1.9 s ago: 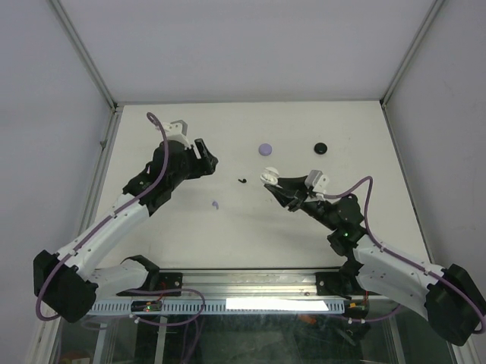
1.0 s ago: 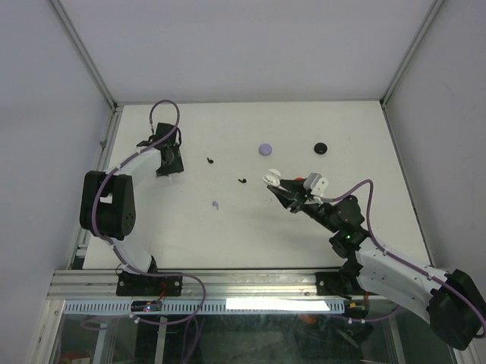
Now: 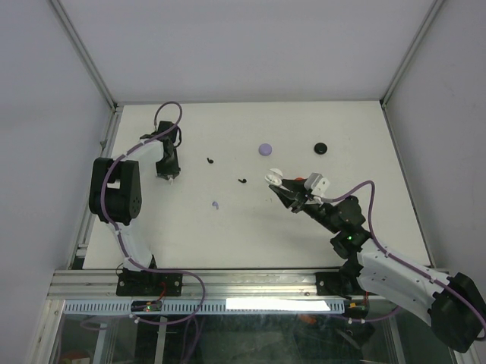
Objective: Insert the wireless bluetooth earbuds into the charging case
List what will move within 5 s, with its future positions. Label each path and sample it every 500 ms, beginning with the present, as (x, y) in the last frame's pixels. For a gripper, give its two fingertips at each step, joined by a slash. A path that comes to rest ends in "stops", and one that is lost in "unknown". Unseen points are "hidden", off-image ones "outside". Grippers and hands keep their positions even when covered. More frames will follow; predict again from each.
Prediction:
white charging case: (274, 177) (273, 178) (270, 178) (263, 175) (256, 171) (255, 174) stops
white earbud: (171, 180) (176, 179) (189, 176) (215, 166) (240, 164) (255, 172) (256, 174) (256, 175) (257, 176) (257, 177) hidden
robot's left gripper: (167, 178)/(173, 177) (174, 178)/(177, 178) (184, 169)/(187, 169) (214, 148)/(216, 148) (240, 156)/(242, 157) (256, 165)/(257, 168) (257, 166)/(258, 168) (256, 168)/(257, 170) (256, 170)/(257, 172) stops
robot's right gripper: (270, 183)/(274, 179) (271, 183)/(274, 179) (268, 186)/(271, 182) (261, 184)/(264, 180) (253, 177)/(256, 173) (250, 180)/(253, 175) stops

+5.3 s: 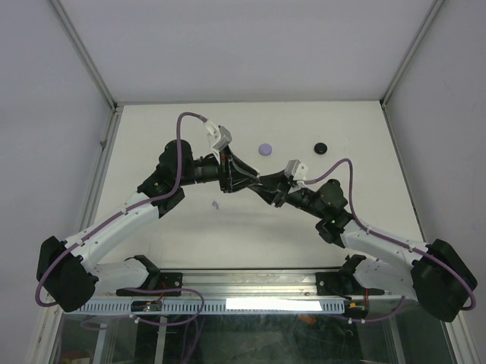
white charging case: (254, 179) (252, 180) (252, 178) (251, 177) (251, 178) (259, 183) (272, 183) hidden (308, 192) stops
robot's left gripper: (257, 172)/(260, 178) (255, 167)/(259, 175) (245, 166)/(252, 174) (242, 163)/(253, 173) (253, 172)/(259, 182) (241, 162)/(247, 172) (184, 149)/(208, 151) (164, 157)/(192, 157) (159, 157)/(187, 157) stops
robot's right gripper: (248, 184)/(250, 179) (248, 184)/(250, 179) (248, 184)/(250, 179) (247, 185)/(250, 179) (246, 185)/(248, 180) (247, 191)/(249, 186) (276, 188)/(279, 187) (308, 189)/(312, 191) (303, 191)/(307, 193) (305, 190)/(316, 197) (281, 164)/(299, 162)

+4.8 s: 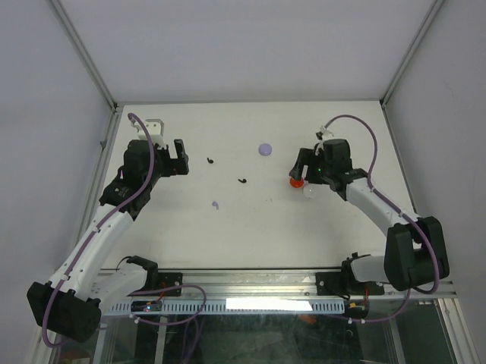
purple charging case: (265, 149) (265, 149) (266, 150) (266, 151) hidden (247, 172) (240, 175) (239, 175) (239, 177) (239, 182) (240, 186)
robot's left gripper: (158, 157)/(187, 157) (158, 157)/(186, 157) (157, 157)/(186, 157) (160, 158)/(188, 158) (171, 160)/(197, 161) (194, 159)/(214, 158) (219, 166)/(232, 165) (233, 173)/(240, 172) (236, 174)/(239, 174) (237, 178)/(239, 180) (239, 181)/(240, 185)
robot's right gripper: (291, 174)/(310, 176) (268, 163)/(284, 155) (261, 159)/(274, 148) (261, 155)/(269, 147) (259, 168)/(267, 161) (244, 173)/(252, 164) (234, 181)/(243, 171) (233, 180)/(242, 169) (237, 183)/(246, 170) (250, 193)/(255, 175) (245, 198)/(246, 181)

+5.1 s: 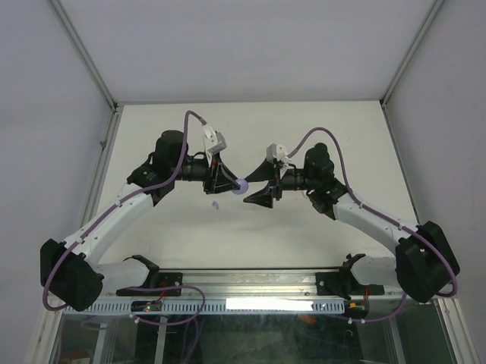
purple charging case: (240, 187) (240, 187) (240, 187) (240, 188) (239, 189) (239, 188) (242, 190) (249, 190) (255, 188) (261, 186) (262, 185)
robot's left gripper: (239, 182)/(241, 186) (239, 183)/(240, 188) (239, 183)/(240, 188) (239, 184)/(240, 189) (238, 184)/(239, 189) (236, 178)/(239, 186) (234, 170)/(239, 180) (215, 163)/(228, 171) (202, 186)/(217, 186) (180, 186)/(195, 184) (159, 175)/(172, 173)
robot's right gripper: (243, 199)/(244, 181) (240, 199)/(239, 181) (240, 200)/(239, 184) (239, 196)/(239, 189) (239, 195)/(238, 190) (239, 194)/(239, 189) (241, 198)/(240, 193) (248, 198)/(249, 193) (256, 193)/(258, 188) (259, 193)/(262, 188) (261, 192)/(263, 187)

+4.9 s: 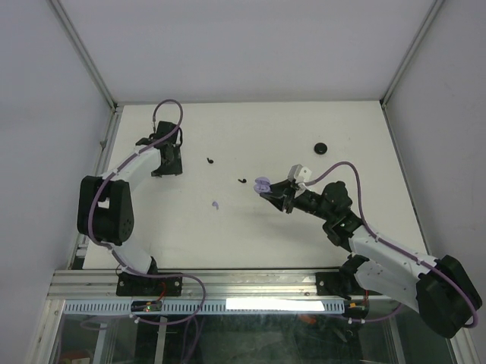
purple charging case: (262, 185) (262, 185) (262, 185) (262, 185) (261, 185) (260, 179) (257, 174) (254, 169) stops
purple earbud: (159, 174) (159, 174) (160, 172) (161, 172) (172, 165) (203, 164) (226, 163) (239, 166) (245, 167) (250, 168) (250, 171)
robot's left gripper: (161, 176)/(174, 174) (154, 171)/(163, 170) (158, 171)/(164, 170) (161, 172)/(164, 172) (171, 163)/(174, 162) (204, 160)/(207, 159) (225, 157)/(226, 157) (238, 160)/(239, 160) (249, 167)/(250, 166) stops
robot's right gripper: (260, 192)/(263, 187) (261, 192)/(263, 187) (261, 192)/(263, 187) (261, 192)/(263, 187) (260, 192)/(263, 187) (258, 185)/(261, 180) (254, 181)/(257, 176) (252, 176)/(255, 171) stops

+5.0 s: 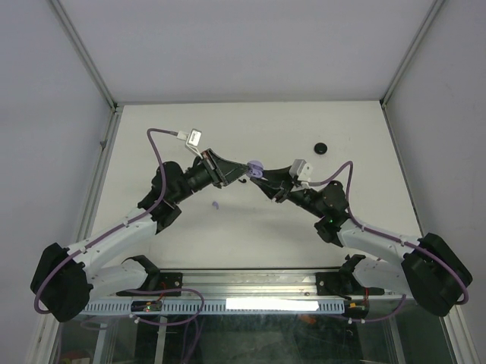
purple charging case: (254, 169) (257, 168) (265, 174) (269, 179) (271, 180) (272, 180) (273, 180) (273, 180) (273, 180) (268, 177) (261, 174)
purple earbud: (250, 171) (253, 171) (261, 176) (265, 180) (268, 181) (268, 181) (269, 181) (270, 182) (269, 182) (264, 178) (257, 175)
purple earbud: (216, 205) (216, 205) (216, 205) (216, 205) (216, 205) (217, 205) (219, 206) (219, 205) (219, 204) hidden (254, 167)
robot's left gripper: (248, 166)/(250, 166) (242, 166)/(248, 166) (223, 179)/(236, 176) (210, 202)/(224, 200) (212, 202)/(220, 202) (213, 204)/(220, 204) (218, 203)/(224, 204) (219, 204)/(224, 204) (221, 196)/(224, 196) (235, 162)/(238, 162) (255, 161)/(257, 162)
robot's right gripper: (251, 176)/(254, 171) (254, 175)/(257, 169) (262, 180)/(265, 175) (266, 185)/(270, 181) (269, 186)/(273, 181) (270, 186)/(273, 182) (270, 185)/(274, 181) (270, 186)/(274, 181) (270, 187)/(274, 182) (265, 183)/(268, 178) (258, 180)/(261, 175)

